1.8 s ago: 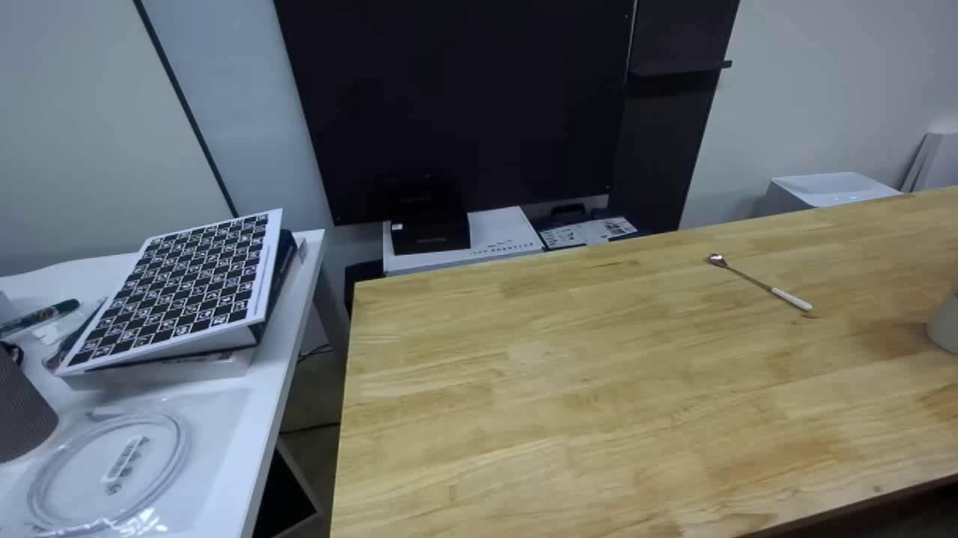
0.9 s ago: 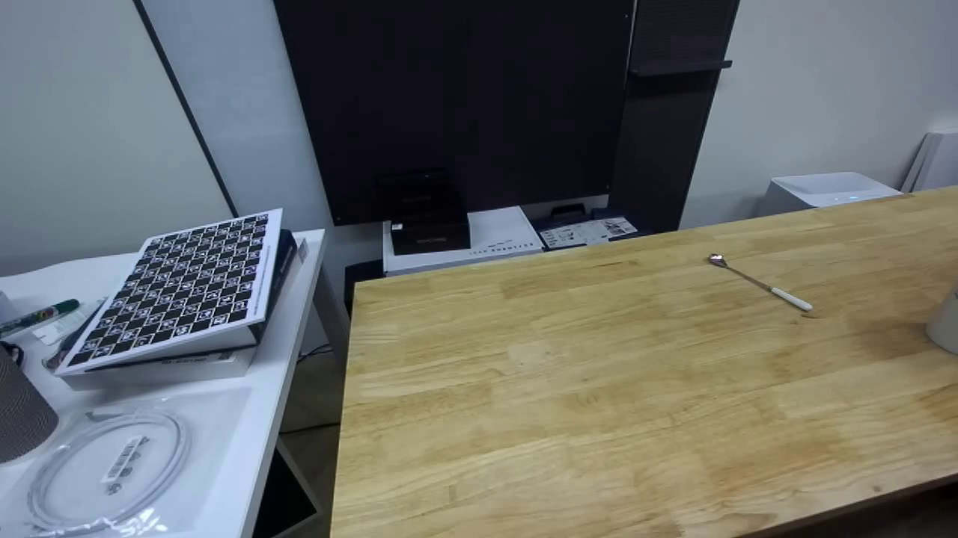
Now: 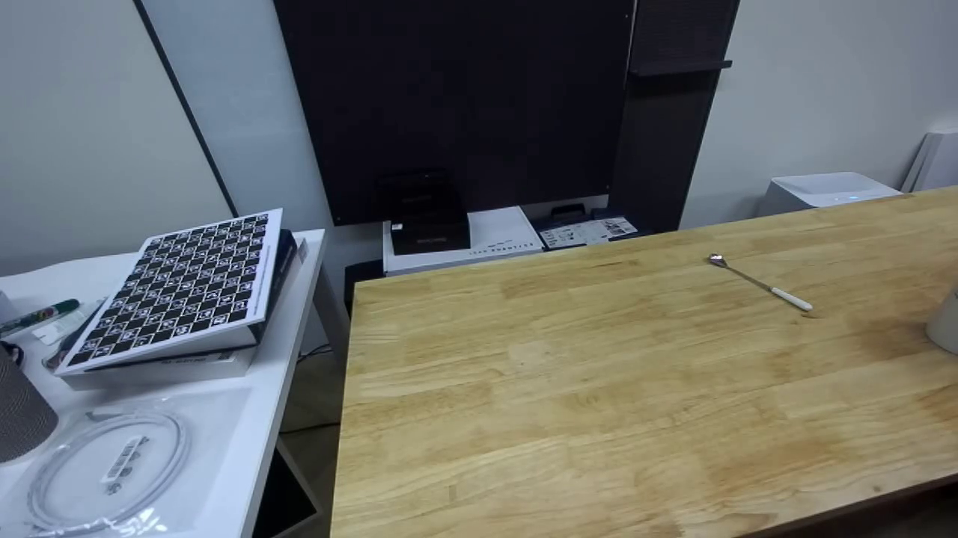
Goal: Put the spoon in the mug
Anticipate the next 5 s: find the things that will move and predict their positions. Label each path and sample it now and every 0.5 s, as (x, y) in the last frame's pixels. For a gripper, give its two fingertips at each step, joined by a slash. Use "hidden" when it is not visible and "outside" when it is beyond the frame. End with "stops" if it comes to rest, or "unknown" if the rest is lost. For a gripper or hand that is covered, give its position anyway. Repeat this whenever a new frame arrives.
gripper: outside (898, 55)/(830, 59) (885, 89)/(817, 96) (885, 89)/(818, 96) (880, 153)/(812, 163) (883, 220)/(815, 228) (900, 230)/(832, 238) (899, 230)/(831, 238) (899, 229)/(831, 237) (862, 218)/(808, 230) (813, 210)/(772, 225)

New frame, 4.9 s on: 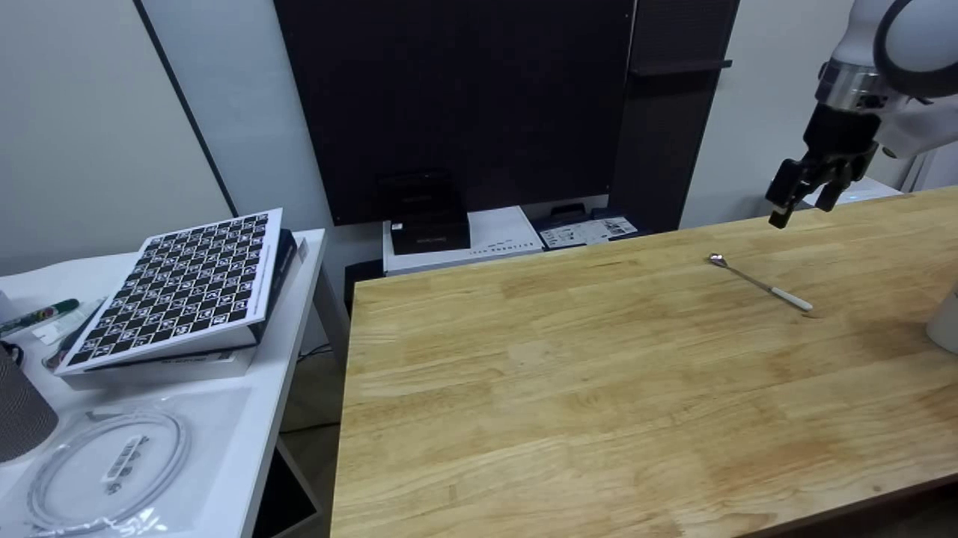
metal spoon with white handle: (762, 284) (762, 284) (762, 284) (762, 284) (762, 284) (762, 284) (766, 281) (780, 275) (780, 252) (801, 224) (848, 204)
gripper: (819, 209)/(776, 224) (787, 228)/(750, 244) (776, 252)/(741, 268) (792, 276)/(756, 292) (798, 284)/(761, 300) (800, 293)/(771, 304) (794, 294)/(784, 298) (804, 292)/(798, 293) (795, 261)/(788, 262) (814, 234)/(806, 234) (873, 201)/(863, 200)

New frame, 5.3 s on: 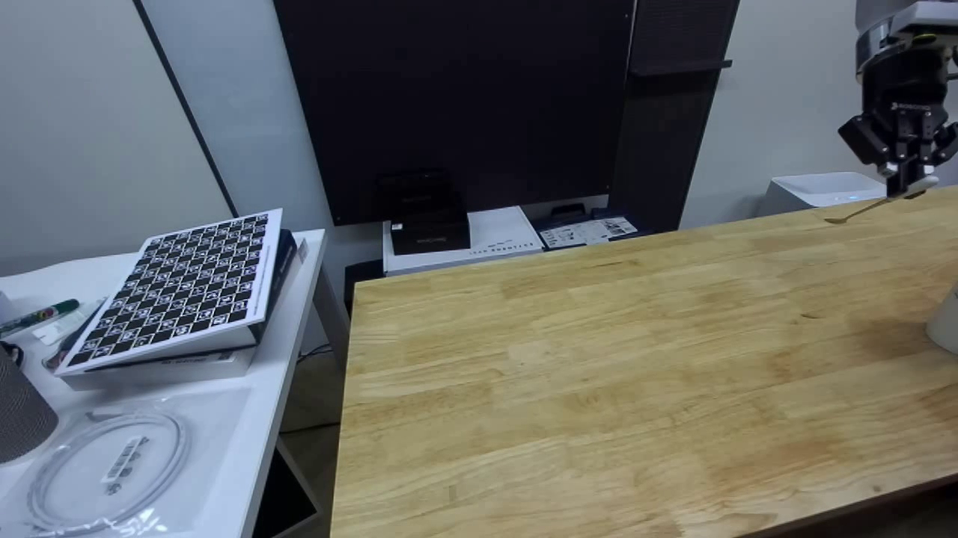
metal spoon with white handle: (883, 200) (952, 205) hidden hidden hidden hidden hidden hidden hidden hidden hidden
gripper: (910, 197)/(898, 196) outside outside outside outside outside outside outside outside outside outside

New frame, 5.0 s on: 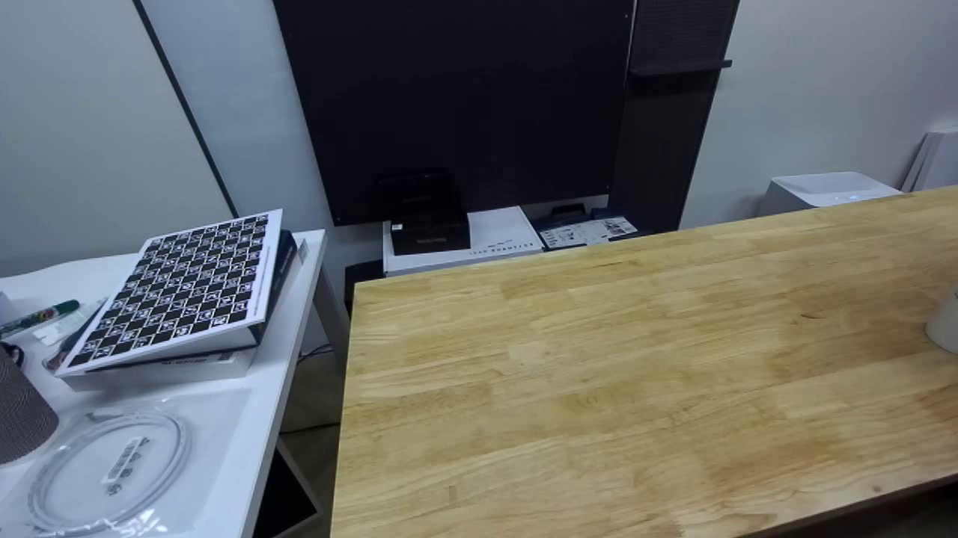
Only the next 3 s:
gripper: outside outside outside outside outside/(907, 189) outside/(904, 164) (936, 139)/(873, 147)

